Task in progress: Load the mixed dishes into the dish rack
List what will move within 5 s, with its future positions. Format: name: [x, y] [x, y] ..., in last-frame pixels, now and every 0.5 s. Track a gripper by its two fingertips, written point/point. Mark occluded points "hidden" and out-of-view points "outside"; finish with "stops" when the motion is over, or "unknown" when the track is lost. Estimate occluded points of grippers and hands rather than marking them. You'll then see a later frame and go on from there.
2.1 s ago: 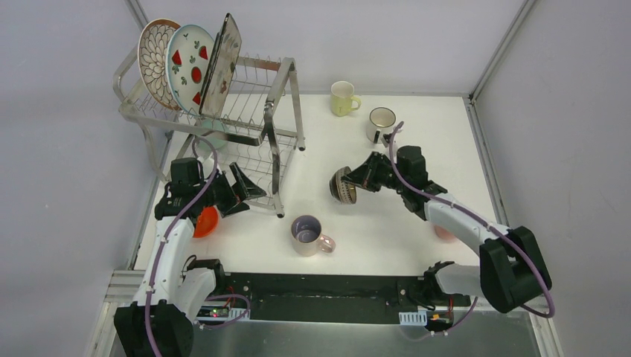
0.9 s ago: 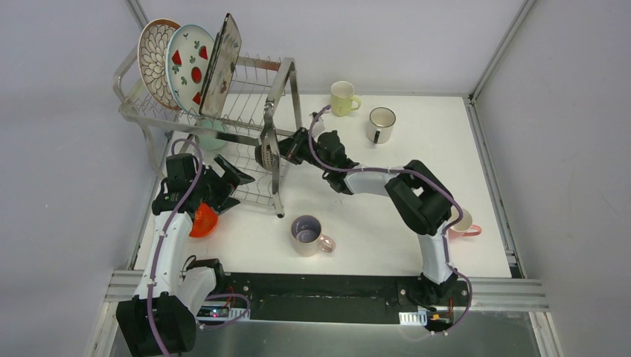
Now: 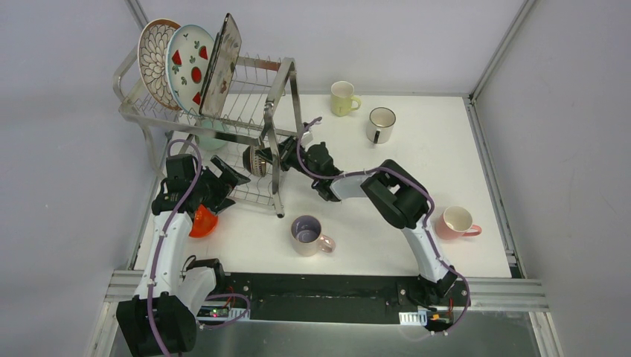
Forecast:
brown patterned bowl: [255, 161] [258, 160] [265, 159] stops
robot's left gripper: [234, 199]/[248, 178] [235, 201]/[249, 180] [233, 202]/[248, 182] [232, 199]/[247, 180] [234, 197]/[249, 178] [236, 197]/[250, 178] [239, 194]/[253, 175] [239, 195]/[253, 177] [239, 194]/[253, 176] [242, 191]/[253, 172] [249, 183]/[256, 160]
robot's right gripper: [257, 151]/[257, 151] [265, 152]/[265, 152] [276, 158]/[276, 160] [279, 164]/[281, 167] [279, 168]/[282, 172] [280, 171]/[286, 177] [284, 168]/[290, 174] [280, 159]/[286, 163] [276, 155]/[284, 159] [282, 157]/[294, 161] [292, 159]/[307, 162]

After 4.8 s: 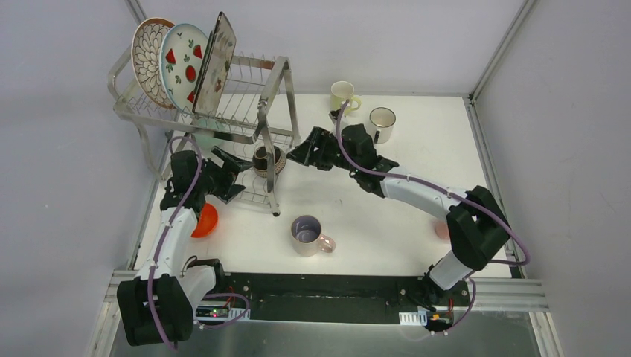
brown patterned bowl: [269, 161] [269, 161] [269, 161] [269, 161] [269, 161] [268, 161] [261, 162] [254, 162] [247, 161] [243, 159] [241, 157]
robot's left gripper: [245, 184]/[253, 162] [253, 187]/[257, 161] [260, 184]/[262, 159] [261, 178]/[263, 155] [261, 175]/[262, 155] [260, 173]/[261, 155] [255, 171]/[259, 154] [244, 172]/[250, 156] [234, 170]/[239, 154] [227, 166]/[233, 151] [226, 164]/[233, 145]
robot's right gripper: [288, 155]/[302, 158] [301, 157]/[316, 159] [314, 164]/[329, 166] [316, 164]/[331, 166] [316, 165]/[332, 167] [318, 169]/[333, 171] [318, 171]/[334, 173] [319, 170]/[335, 172] stops

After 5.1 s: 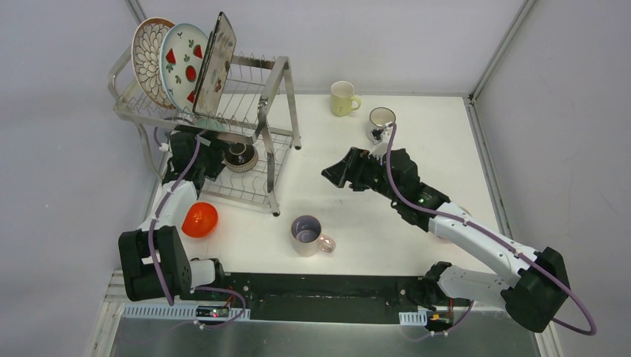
brown patterned bowl: [241, 157] [241, 156] [241, 155] [242, 146] [244, 140] stops
robot's left gripper: [224, 163]/[232, 141] [231, 177]/[235, 161] [239, 174]/[241, 165] [240, 160]/[241, 152] [241, 158]/[243, 148] [232, 169]/[235, 152] [217, 201]/[222, 182] [207, 216]/[213, 200] [213, 223]/[219, 210] [215, 225]/[221, 214] [216, 222]/[219, 216]
robot's right gripper: [323, 171]/[340, 172] [325, 172]/[341, 173] [325, 172]/[341, 173] [326, 172]/[342, 173] [325, 174]/[342, 175] [325, 174]/[341, 175] [329, 182]/[346, 184] [331, 184]/[348, 186] stops

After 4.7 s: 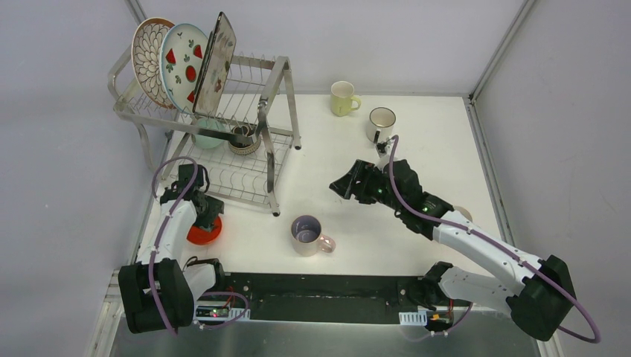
orange bowl: [203, 228] [206, 234] [210, 230] [222, 230] [230, 222] [233, 219] [233, 216] [234, 217] [239, 213] [247, 207] [265, 202]
robot's left gripper: [215, 225]/[221, 214] [216, 215]/[216, 215] [219, 211]/[220, 210] [234, 212]/[234, 211] [239, 202]/[240, 202] [242, 197]/[242, 197] [242, 195]/[242, 195] [243, 196]/[244, 195] [243, 201]/[247, 192] [241, 204]/[248, 187] [241, 205]/[252, 183]
robot's right gripper: [331, 185]/[348, 188] [328, 189]/[345, 191] [307, 202]/[325, 199] [261, 218]/[283, 204] [238, 226]/[258, 209] [233, 227]/[252, 212] [233, 223]/[247, 213] [235, 223]/[248, 213] [241, 220]/[254, 213] [247, 213]/[260, 208] [266, 209]/[279, 203]

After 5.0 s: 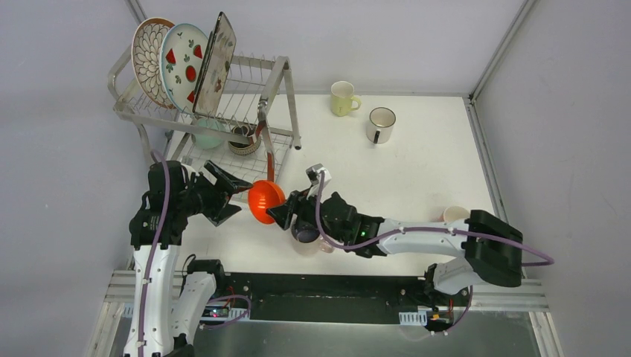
orange bowl: [266, 201] [299, 190] [317, 172] [316, 159] [303, 149] [291, 142] [284, 137] [279, 136] [276, 136] stops
robot's left gripper: [241, 205]/[252, 183] [242, 207]/[253, 188] [250, 195]/[260, 178] [247, 191]/[255, 174] [245, 193]/[252, 176] [247, 197]/[254, 180] [247, 198]/[254, 181] [248, 199]/[254, 183] [247, 198]/[254, 181] [245, 189]/[251, 172] [242, 178]/[247, 162]
robot's right gripper: [267, 209]/[281, 203] [301, 198]/[315, 192] [322, 178]/[338, 173] [316, 166]/[331, 159] [303, 157]/[316, 146] [293, 151]/[303, 137] [286, 145]/[295, 130] [282, 144]/[289, 129] [280, 144]/[286, 128] [280, 150]/[288, 131] [281, 148]/[292, 130]

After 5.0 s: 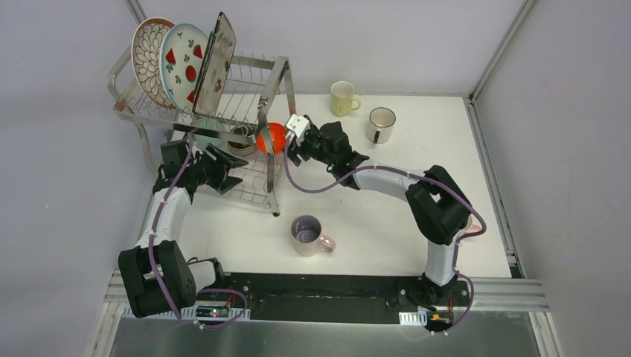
orange bowl: [273, 138] [273, 138] [273, 138] [274, 137] [274, 136] [271, 139] [267, 143] [260, 143] [248, 144] [242, 167] [243, 188]
robot's left gripper: [242, 176]/[246, 160] [246, 166]/[249, 154] [255, 164]/[258, 154] [261, 157]/[263, 147] [259, 155]/[262, 144] [265, 155]/[268, 144] [264, 156]/[264, 154] [256, 156]/[256, 155] [247, 158]/[247, 158] [237, 185]/[238, 185] [241, 206]/[241, 206]
robot's right gripper: [281, 148]/[293, 130] [304, 156]/[320, 141] [335, 163]/[354, 152] [338, 170]/[356, 159] [337, 171]/[355, 161] [336, 172]/[354, 161] [334, 173]/[353, 161] [337, 171]/[356, 160] [338, 174]/[357, 165] [332, 173]/[350, 167] [310, 186]/[330, 181]

